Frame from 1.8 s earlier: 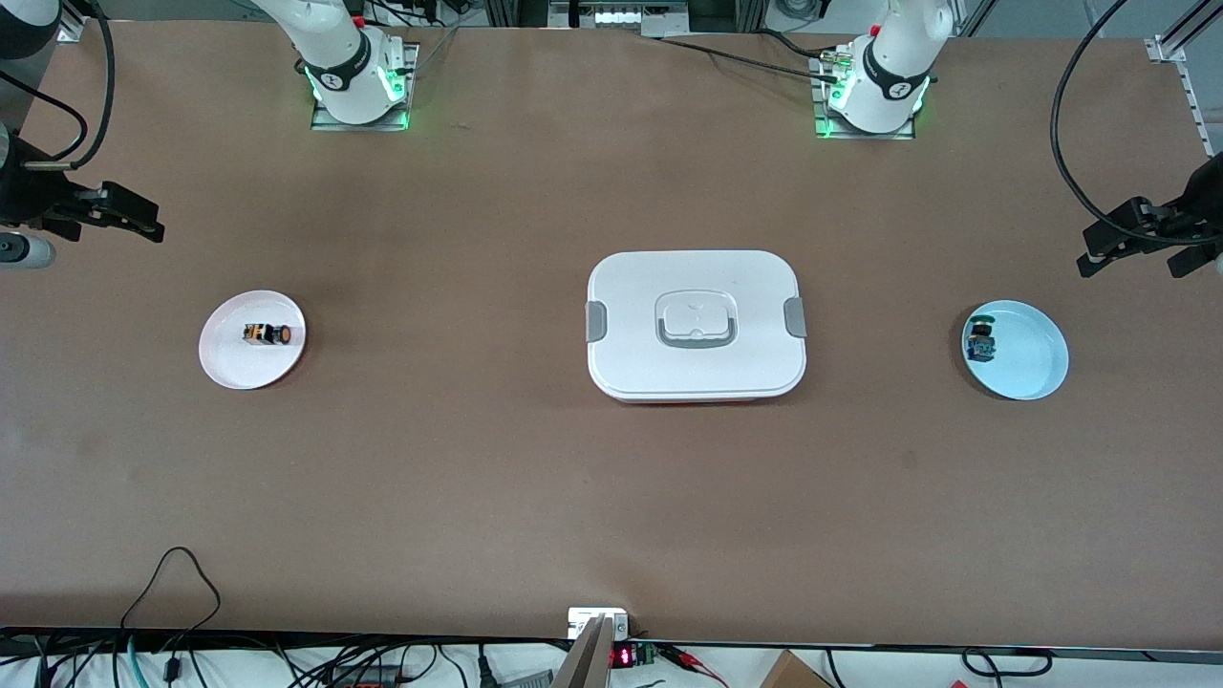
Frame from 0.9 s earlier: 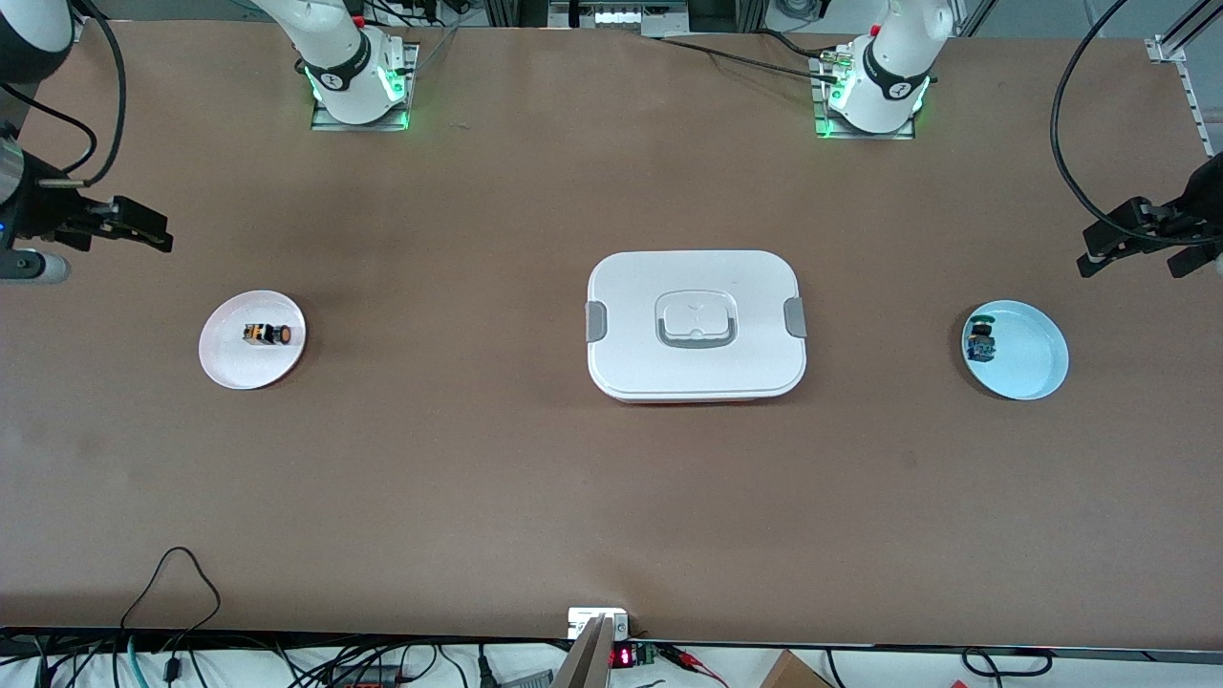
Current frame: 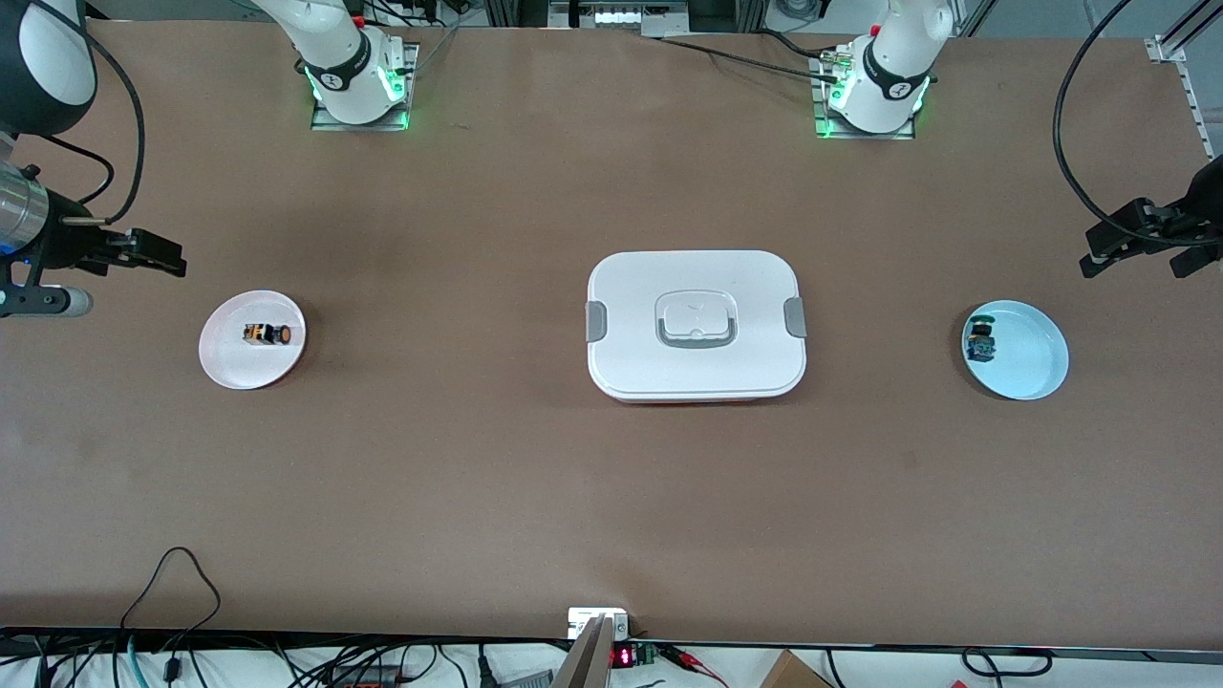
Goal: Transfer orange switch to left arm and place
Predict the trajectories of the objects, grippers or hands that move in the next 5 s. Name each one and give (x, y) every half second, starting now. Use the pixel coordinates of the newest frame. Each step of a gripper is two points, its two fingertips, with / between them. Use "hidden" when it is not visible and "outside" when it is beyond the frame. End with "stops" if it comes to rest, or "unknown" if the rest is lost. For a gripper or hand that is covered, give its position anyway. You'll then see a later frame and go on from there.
robot's right gripper: (108, 269)/(180, 271) (129, 304)/(197, 306) (170, 333)/(231, 335) (197, 323)/(251, 326) (223, 322)/(274, 324) (227, 327)/(277, 330) (232, 328)/(281, 332) (239, 328)/(287, 331) (249, 329)/(285, 331) (249, 328)/(285, 328) (236, 327)/(277, 324)

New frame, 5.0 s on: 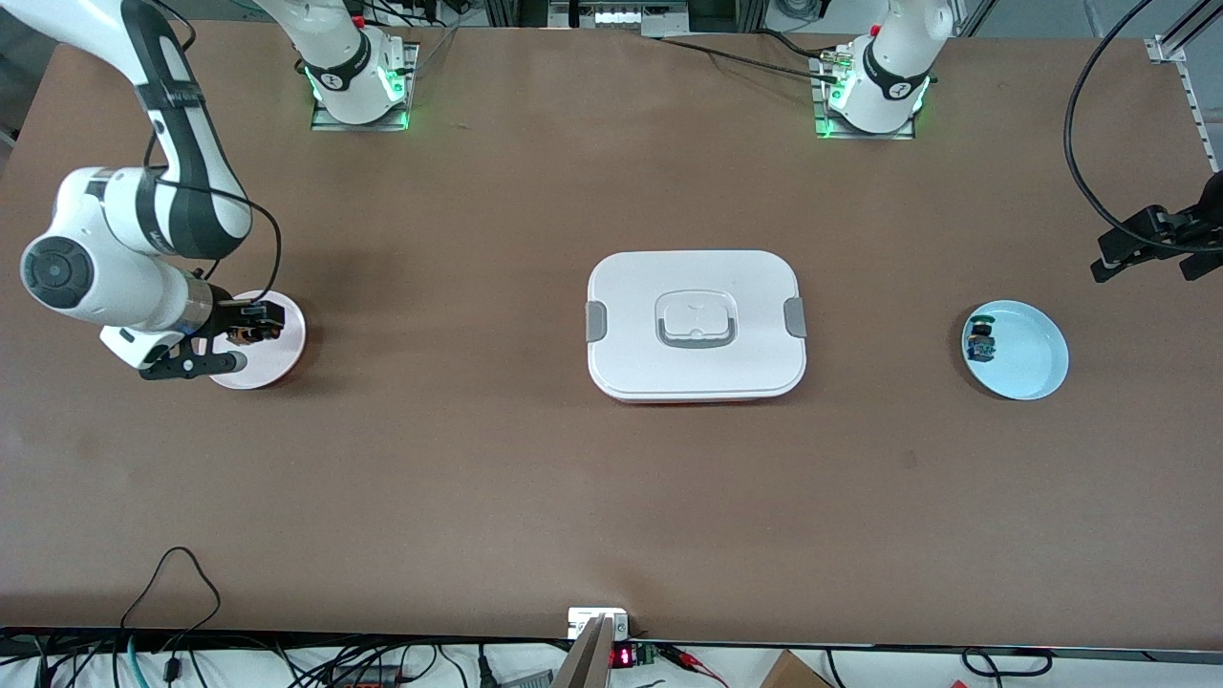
orange and black switch: (258, 325) (286, 318) (404, 280) (511, 239) (599, 242) (650, 223) (689, 210) (700, 207) stops
robot's left gripper: (1098, 274)/(1181, 273) (1097, 274)/(1180, 272) (1097, 274)/(1180, 272) (1094, 274)/(1177, 273) (1081, 261)/(1165, 263) (1037, 241)/(1112, 248) (943, 220)/(947, 240) (808, 209)/(807, 224) (720, 195)/(732, 204) (717, 200)/(728, 217) (692, 196)/(702, 210)
robot's right gripper: (236, 328)/(276, 324) (263, 331)/(306, 314) (388, 298)/(425, 261) (502, 270)/(517, 216) (605, 274)/(612, 216) (665, 251)/(670, 191) (699, 244)/(705, 185) (710, 238)/(716, 178) stops

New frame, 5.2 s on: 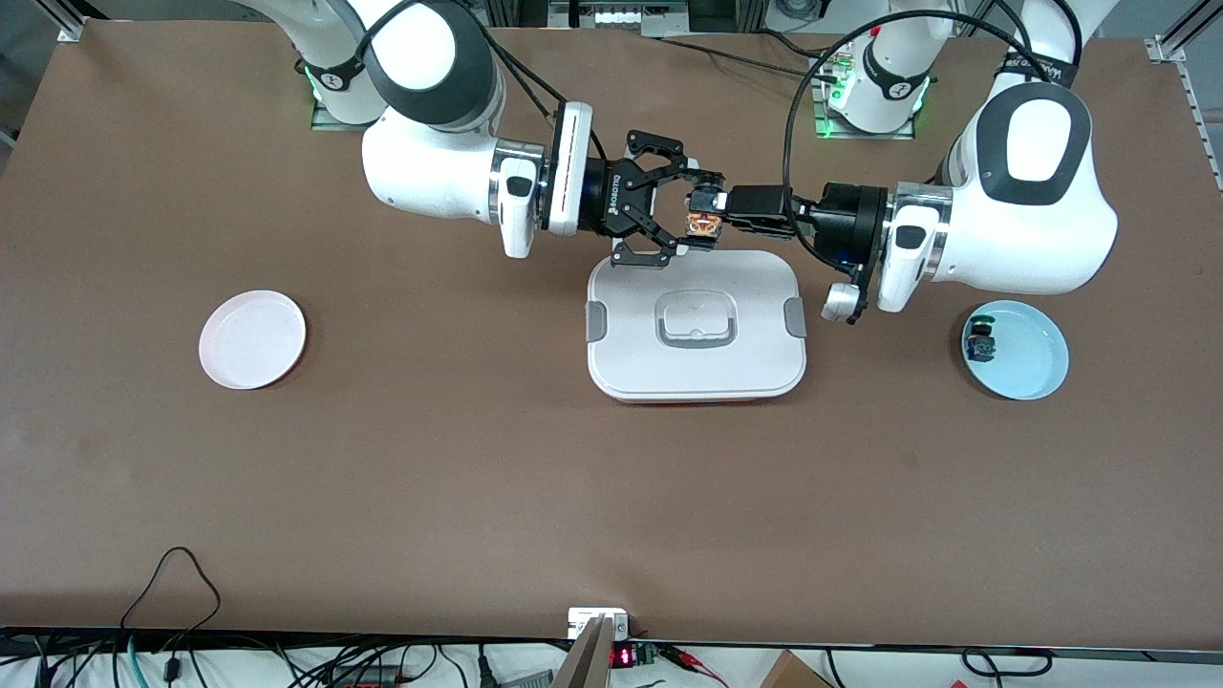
orange and black switch: (705, 210) (705, 210) (757, 215) (899, 243) (1040, 285) (1050, 309) (1047, 329) (1043, 342) stops
robot's left gripper: (692, 201)/(697, 209) (693, 202)/(698, 210) (742, 208)/(744, 215) (883, 235)/(890, 240) (1032, 282)/(1049, 285) (1072, 331)/(1092, 333) (1051, 341)/(1072, 341) (1029, 342)/(1048, 343) (1018, 350)/(1069, 353) (1063, 367)/(1131, 370) (1103, 356)/(1187, 357)
robot's right gripper: (713, 242)/(720, 182) (713, 242)/(721, 182) (707, 249)/(717, 170) (677, 268)/(691, 186) (602, 289)/(606, 208) (504, 289)/(499, 210) (463, 282)/(467, 217) (381, 296)/(412, 260) (249, 288)/(307, 271) (123, 272)/(200, 263) (88, 269)/(161, 269)

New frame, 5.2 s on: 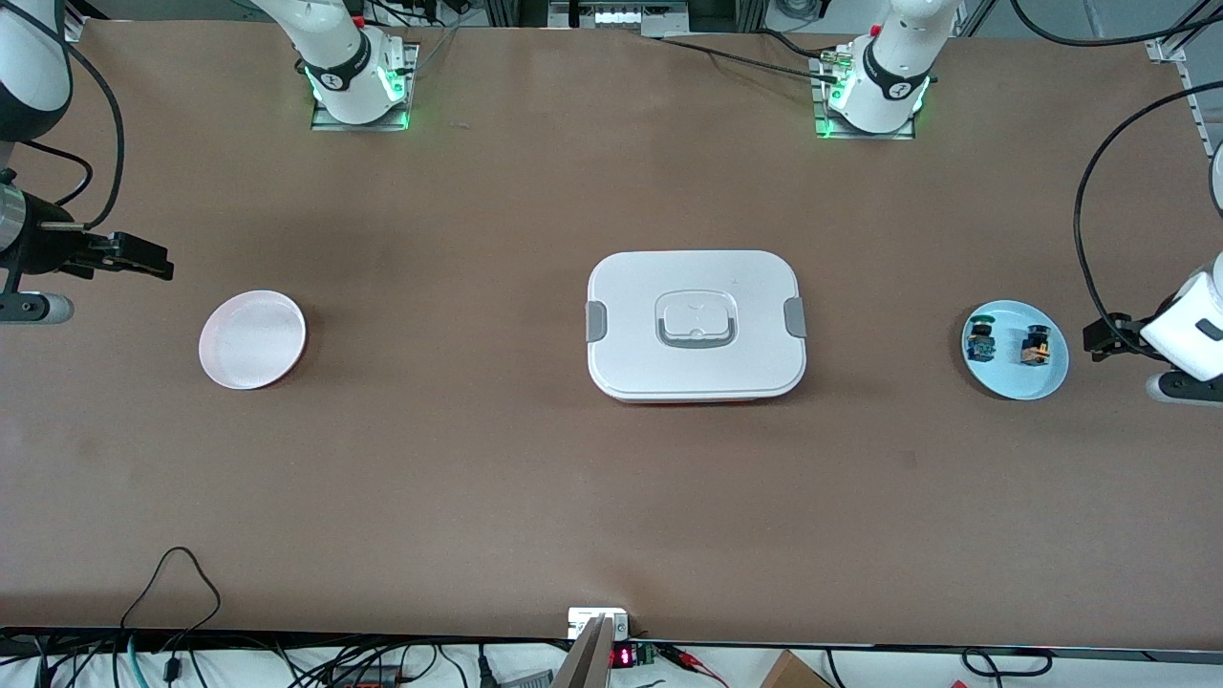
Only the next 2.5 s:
robot's left gripper: (1099, 353)/(1187, 358) (1094, 317)/(1182, 329) (1099, 245)/(1191, 251) (1061, 235)/(1139, 238) (1060, 230)/(1139, 232) unknown

